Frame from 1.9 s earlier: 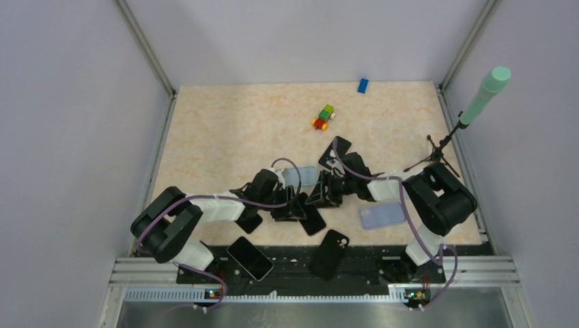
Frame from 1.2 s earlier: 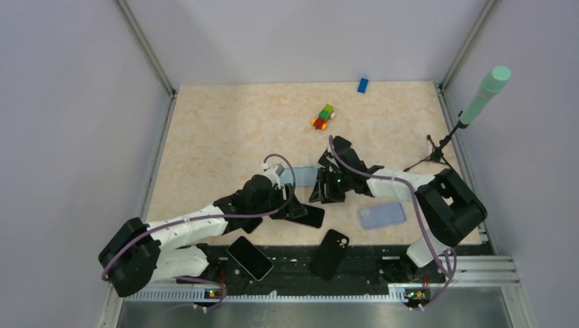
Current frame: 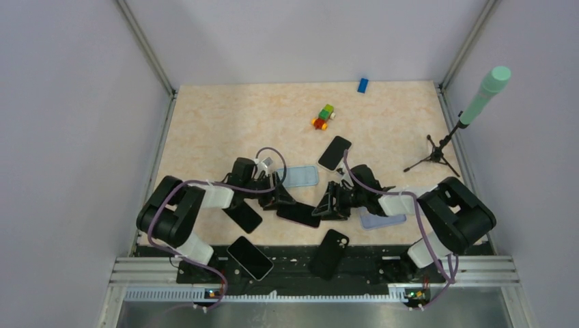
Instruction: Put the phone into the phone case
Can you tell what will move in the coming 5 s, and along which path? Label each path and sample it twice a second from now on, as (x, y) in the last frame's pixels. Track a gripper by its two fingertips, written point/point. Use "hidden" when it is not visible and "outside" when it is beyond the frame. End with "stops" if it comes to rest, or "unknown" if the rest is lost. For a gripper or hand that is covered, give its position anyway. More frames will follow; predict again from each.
black phone: (299, 214) (299, 213) (297, 209) (287, 195) (297, 193) (300, 191) (300, 197) (317, 200) (332, 200) (333, 200) (328, 193)
light blue phone case: (297, 177) (297, 177) (297, 177) (297, 177) (297, 177) (297, 177) (297, 177) (297, 177) (297, 177) (297, 177) (303, 192)
robot's left gripper: (288, 206)/(296, 201) (294, 206)/(298, 203) (295, 203)/(296, 203) (284, 189)/(285, 189) (293, 188)/(293, 187) (295, 185)/(295, 185) (292, 187)/(296, 186) (279, 177)/(292, 174) (274, 173)/(283, 172) (276, 176)/(276, 176) (283, 191)/(283, 191)
robot's right gripper: (313, 213)/(321, 218) (312, 213)/(319, 217) (315, 213)/(323, 217) (322, 200)/(333, 202) (316, 191)/(320, 192) (314, 190)/(314, 191) (314, 197)/(314, 197) (326, 201)/(326, 201) (340, 200)/(340, 200) (340, 199)/(341, 199) (337, 193)/(337, 193)

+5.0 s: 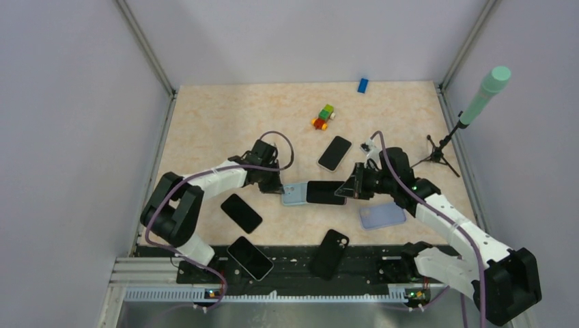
black phone: (327, 192) (327, 193) (326, 195) (322, 204) (319, 205) (316, 205) (314, 205) (310, 206) (301, 209) stops
light blue phone case: (303, 193) (316, 208) (316, 208) (316, 208) (315, 208) (315, 208) (315, 208) (310, 209) (301, 210) stops
robot's left gripper: (283, 191)/(283, 191) (292, 203)/(295, 202) (286, 200)/(294, 198) (279, 207)/(285, 204) (284, 209)/(289, 207) (289, 210)/(294, 207) (293, 208)/(297, 206) (286, 205)/(290, 204) (282, 205)/(287, 203) (295, 210)/(300, 210) (298, 210)/(301, 209)
robot's right gripper: (337, 192)/(337, 192) (336, 193)/(336, 193) (335, 194)/(336, 194) (331, 202)/(331, 203) (327, 204)/(328, 204) (325, 204)/(326, 204) (325, 205)/(326, 205) (321, 206)/(321, 206) (311, 209)/(312, 209) (309, 211)/(310, 212) (305, 211)/(313, 212)

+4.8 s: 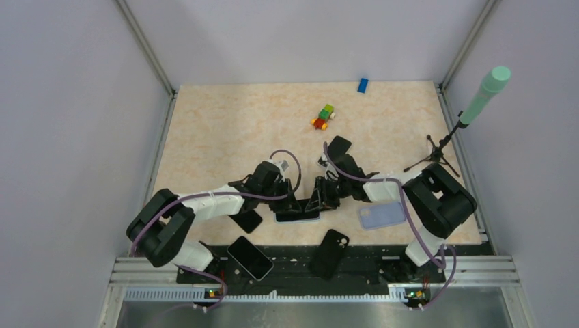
robot's left gripper: (297, 210)/(301, 210) (296, 210)/(299, 209) (296, 210)/(299, 209) (303, 211)/(306, 211) (303, 211)/(306, 211) (306, 213)/(309, 213) (306, 213)/(308, 213) (304, 210)/(306, 210) (308, 206)/(310, 206) (313, 205)/(315, 205) (313, 203)/(316, 204)
robot's right gripper: (306, 211)/(312, 212) (308, 211)/(317, 211) (312, 210)/(320, 209) (316, 211)/(325, 209) (322, 211)/(331, 212) (318, 213)/(322, 215) (319, 215)/(320, 215) (315, 210)/(324, 209) (318, 204)/(323, 204) stops

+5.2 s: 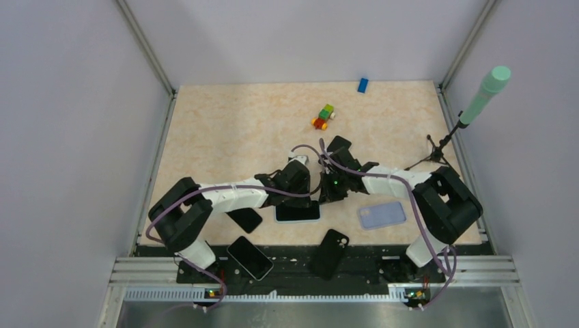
black phone: (298, 211) (299, 210) (299, 210) (302, 208) (309, 200) (313, 194) stops
light blue phone case: (298, 211) (299, 210) (299, 210) (302, 208) (309, 200) (313, 194) stops
black phone case: (329, 254) (329, 254) (329, 254) (329, 254) (329, 254) (329, 254) (329, 254) (329, 254) (329, 254) (329, 254) (355, 244)
robot's left gripper: (302, 202)/(309, 203) (268, 201)/(286, 200) (275, 210)/(287, 206) (289, 206)/(295, 203) (301, 190)/(307, 187) (278, 187)/(289, 186) (286, 210)/(298, 213) (307, 226)/(317, 233) (328, 223)/(337, 234) (335, 228)/(342, 237) (334, 229)/(334, 229)
robot's right gripper: (321, 202)/(322, 202) (325, 205)/(333, 204) (316, 211)/(322, 213) (318, 210)/(324, 212) (329, 197)/(335, 200) (335, 188)/(343, 190) (338, 201)/(346, 203) (342, 208)/(349, 210) (344, 211)/(351, 213) stops

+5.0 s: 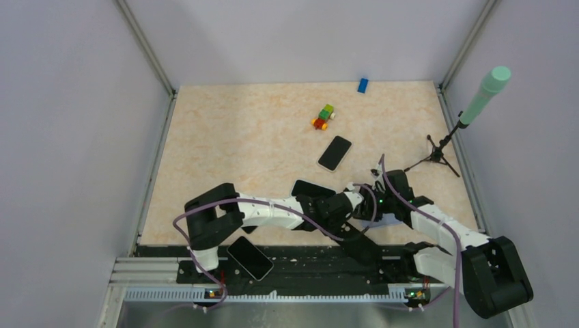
black phone case: (357, 244) (326, 227) (311, 221) (305, 221) stops
black phone: (242, 213) (242, 213) (242, 213) (242, 213) (242, 213) (242, 213) (249, 206) (256, 198) stops
robot's left gripper: (333, 228)/(333, 228) (300, 215)/(300, 215) (284, 220)/(284, 220) (268, 216)/(289, 214) (240, 213)/(262, 202) (230, 223)/(252, 209) (261, 210)/(280, 198) (271, 200)/(290, 190) (240, 194)/(259, 183) (226, 203)/(244, 188) (237, 199)/(252, 185)
robot's right gripper: (345, 213)/(353, 215) (344, 212)/(351, 214) (343, 211)/(350, 214) (341, 210)/(349, 213) (338, 210)/(347, 214) (337, 210)/(346, 213) (338, 211)/(346, 214) (334, 206)/(342, 208) (304, 197)/(313, 198) (283, 195)/(292, 197) (272, 195)/(280, 196)

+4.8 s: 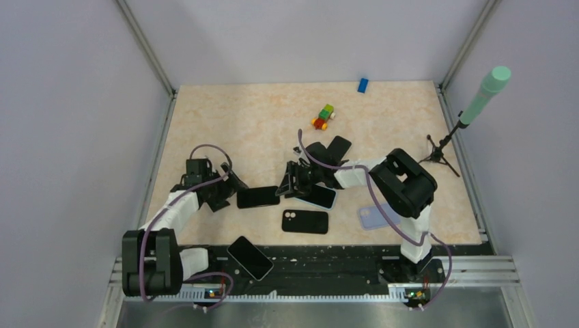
black phone: (258, 197) (258, 194) (257, 194) (255, 192) (265, 190) (279, 189) (283, 189) (291, 198) (307, 203) (313, 214) (313, 219)
robot's left gripper: (230, 202)/(247, 187) (238, 197)/(252, 185) (248, 192)/(256, 184) (251, 194)/(251, 194) (256, 186)/(257, 185) (275, 191)/(275, 191) (276, 189)/(277, 188) (272, 199)/(278, 193) (266, 215)/(276, 208) (271, 222)/(281, 216) (279, 221)/(288, 215)
robot's right gripper: (276, 195)/(284, 197) (271, 195)/(278, 197) (270, 196)/(277, 198) (274, 197)/(282, 199) (295, 188)/(304, 190) (296, 189)/(300, 191) (297, 187)/(297, 187) (303, 194)/(303, 194) (319, 200)/(319, 200) (327, 213)/(327, 213) (325, 217)/(326, 217)

